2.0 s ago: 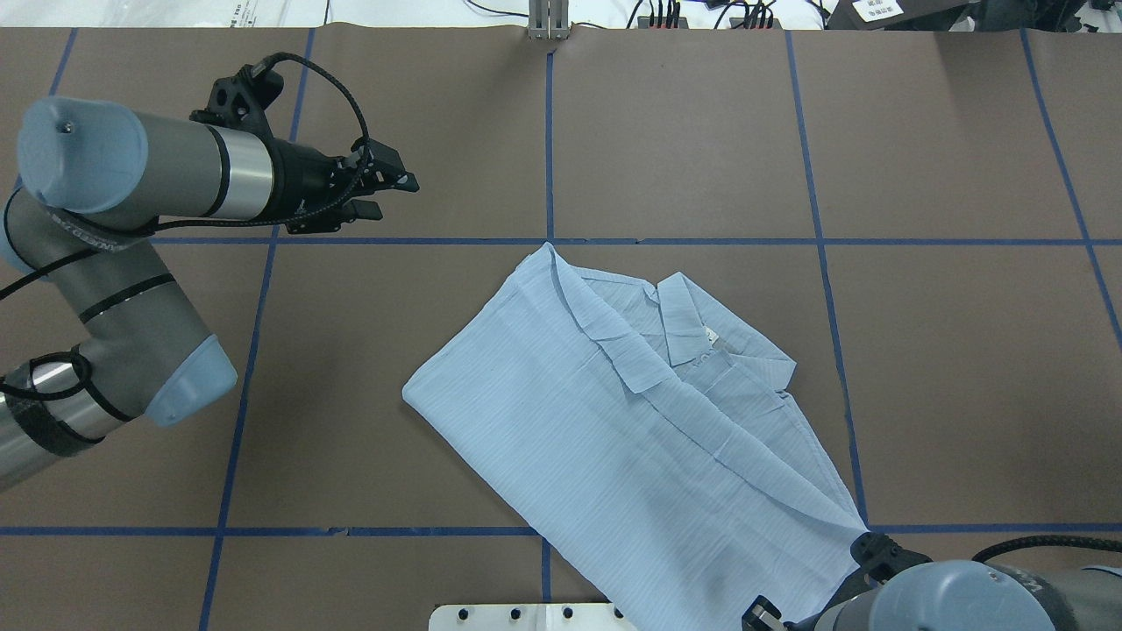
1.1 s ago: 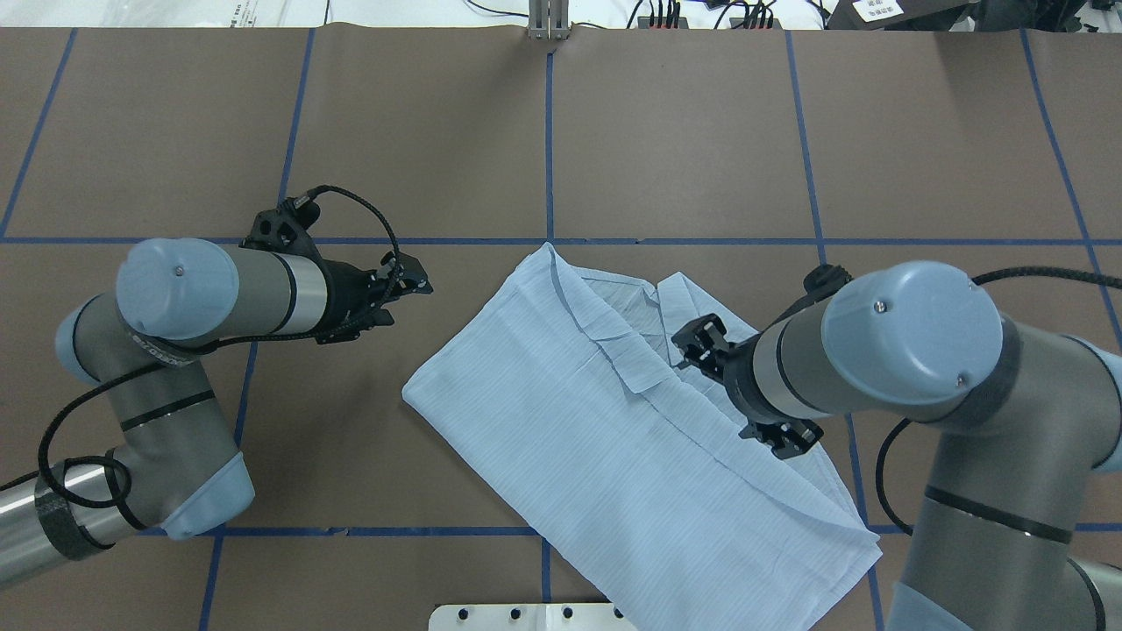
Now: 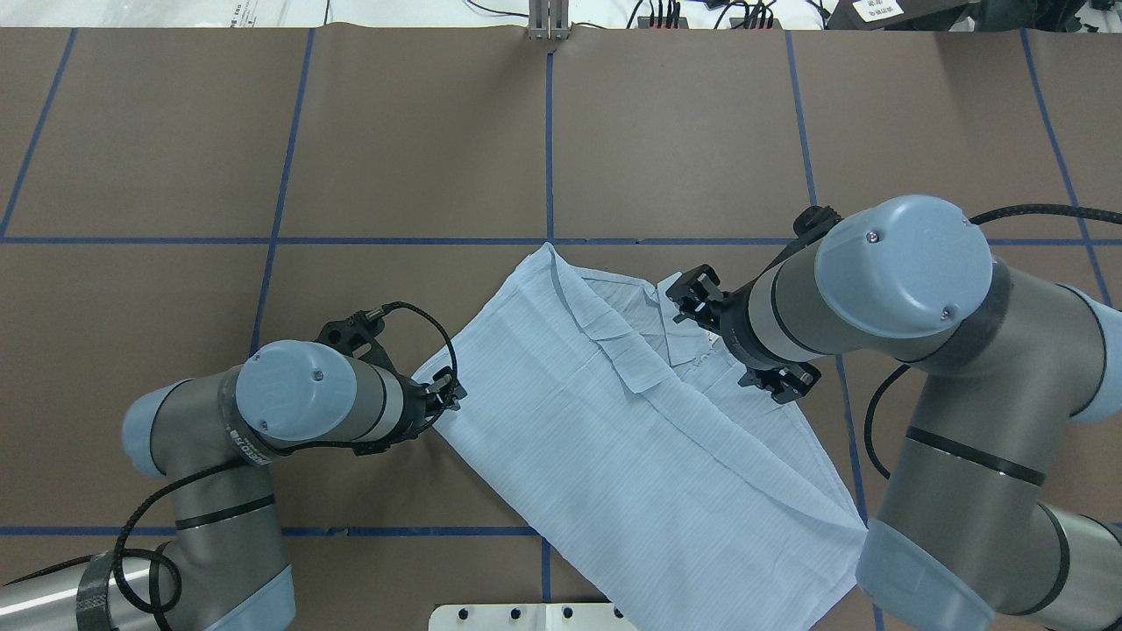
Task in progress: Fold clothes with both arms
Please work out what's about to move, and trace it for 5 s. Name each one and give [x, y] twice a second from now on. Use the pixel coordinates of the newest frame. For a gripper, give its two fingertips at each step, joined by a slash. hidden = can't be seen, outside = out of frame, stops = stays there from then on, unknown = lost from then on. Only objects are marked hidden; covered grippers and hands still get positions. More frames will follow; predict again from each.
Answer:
light blue shirt: [642, 442] [642, 442] [613, 418] [540, 357] [521, 337] stops
robot's left gripper: [414, 428]/[454, 402] [429, 412]/[442, 404] [408, 313]/[408, 313] [409, 186]/[409, 186] [418, 153]/[423, 152] [380, 181]/[413, 171] [365, 192]/[398, 183] stops
robot's right gripper: [682, 319]/[741, 376] [683, 324]/[741, 379] [682, 323]/[741, 378] [682, 321]/[741, 376] [657, 315]/[715, 367] [611, 398]/[681, 417] [594, 452]/[663, 435] [570, 464]/[633, 433] [561, 470]/[620, 437] [591, 460]/[649, 427] [701, 452]/[759, 416]

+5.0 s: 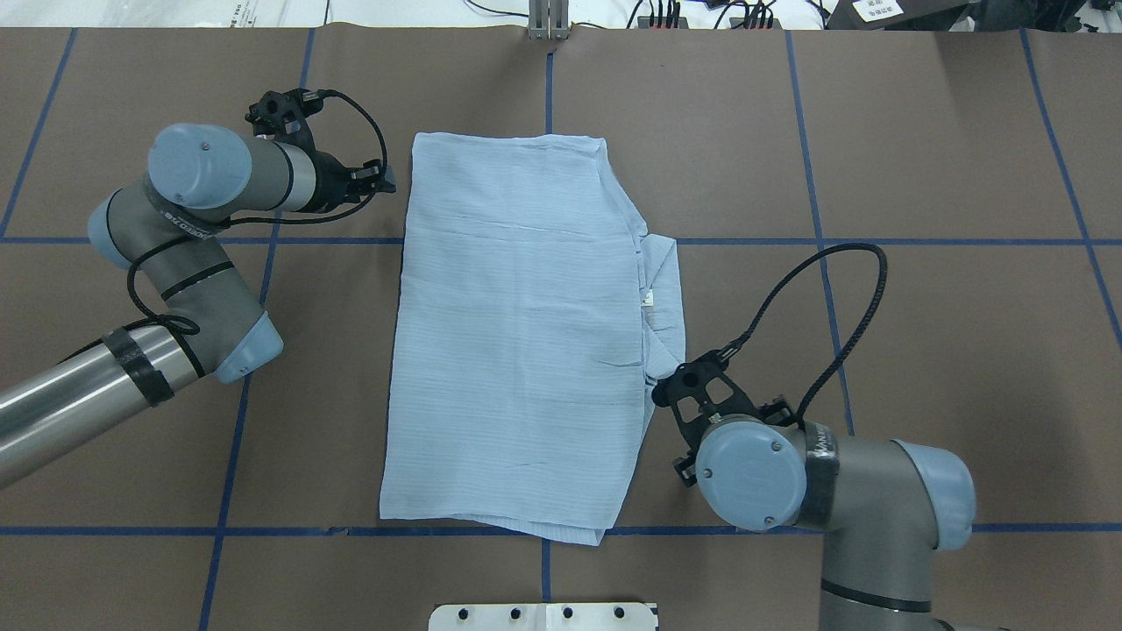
robot's right gripper: [696, 452]/[754, 416] [694, 436]/[762, 420] [621, 416]/[682, 448] [590, 435]/[631, 491] [583, 465]/[612, 524] [575, 488]/[602, 545] [578, 503]/[605, 557] stops

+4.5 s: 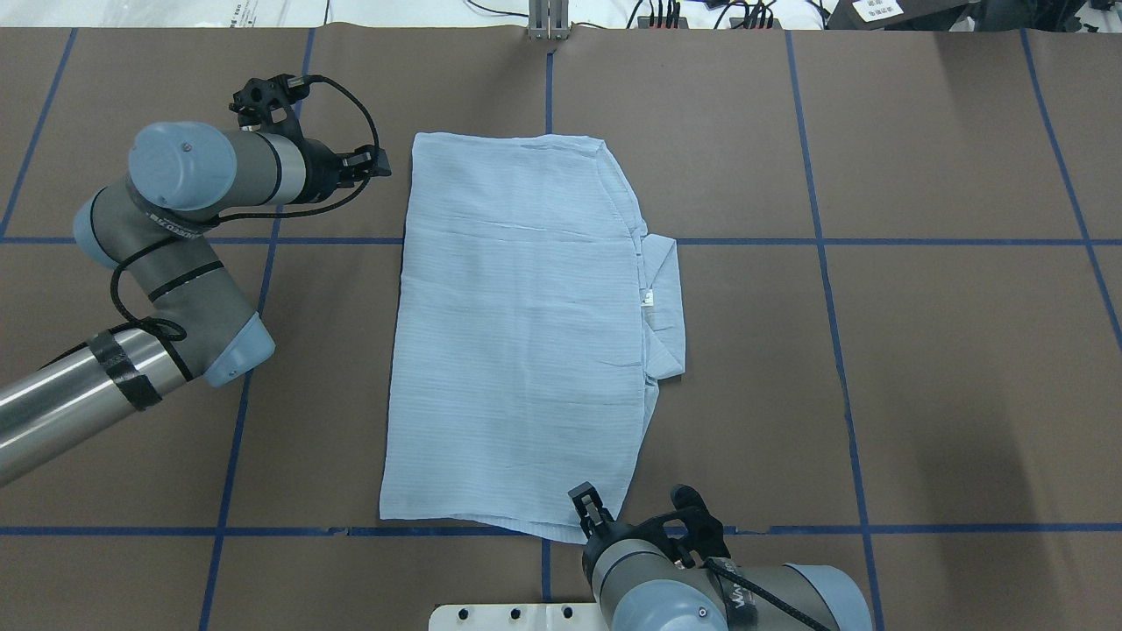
robot's left gripper: [353, 178]/[388, 168] [354, 178]/[388, 167] [354, 177]/[388, 166] [351, 184]/[385, 171] [354, 286]/[386, 267] [365, 432]/[396, 410] [374, 492]/[406, 470] [378, 511]/[409, 490] [392, 503]/[398, 499] [397, 502]/[397, 502] [413, 496]/[413, 496]
robot's right gripper: [583, 503]/[609, 552] [585, 507]/[606, 548] [589, 519]/[593, 528] [588, 513]/[588, 513] [587, 515]/[587, 515] [587, 514]/[587, 514] [587, 516]/[587, 516] [587, 517]/[587, 517] [587, 518]/[587, 518] [588, 518]/[588, 518] [593, 505]/[593, 505]

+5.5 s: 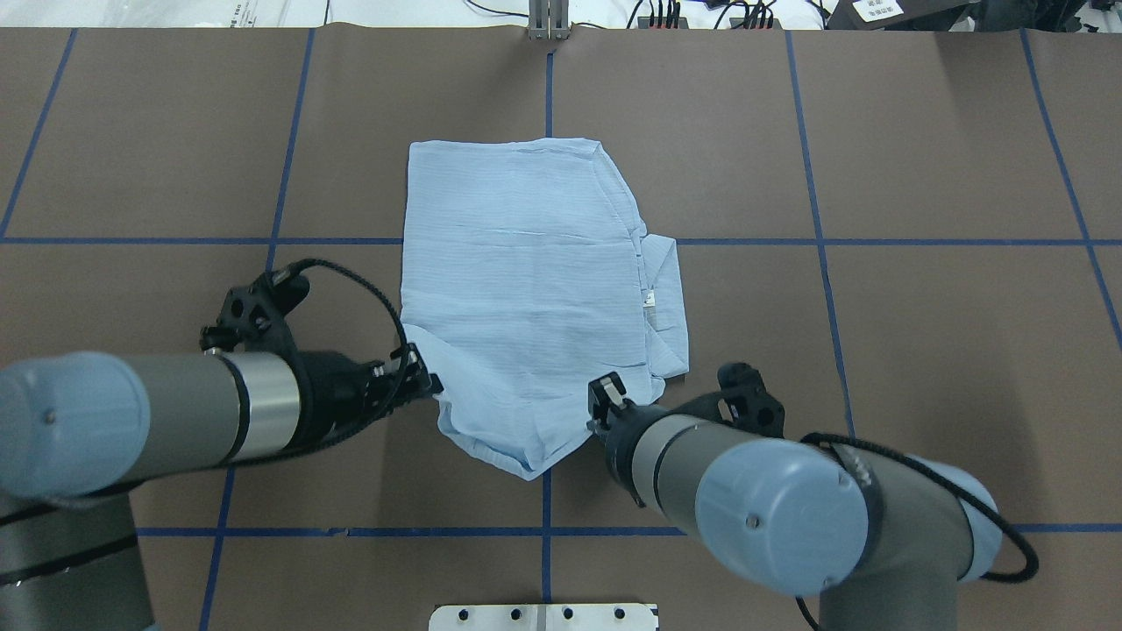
light blue shirt: [531, 303] [531, 269] [527, 253] [527, 243] [528, 238] [527, 235] stops
robot's left gripper: [437, 383]/[437, 383] [443, 232]/[443, 232] [442, 167]/[442, 167] [437, 143]/[437, 143] [433, 144]/[433, 144] [425, 142]/[425, 142] [415, 138]/[416, 137] [380, 133]/[409, 121] [334, 110]/[365, 104] [264, 131]/[299, 131] [114, 119]/[170, 133]
robot's right gripper: [596, 426]/[596, 426] [584, 287]/[584, 287] [568, 205]/[568, 205] [583, 167]/[583, 167] [585, 157]/[585, 157] [593, 157]/[593, 157] [594, 155]/[597, 160] [612, 143]/[639, 174] [679, 129]/[727, 160] [827, 135]/[884, 146] [971, 131]/[1034, 132]

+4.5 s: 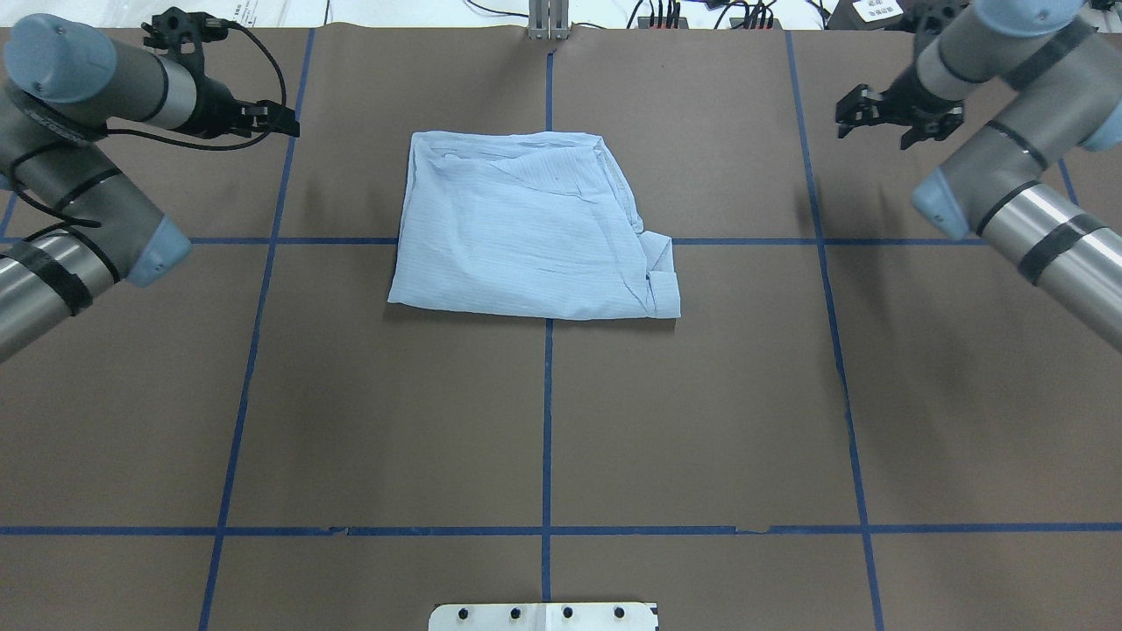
robot's left gripper: [250, 130]/[291, 130] [97, 120]/[154, 135] outside/[5, 166] outside outside outside outside outside stops
robot's right gripper: [845, 133]/[902, 143] [982, 133]/[1046, 132] [1077, 146]/outside [1090, 192]/outside [1076, 211]/outside [1066, 211]/outside [1065, 208]/outside [1062, 210]/outside stops

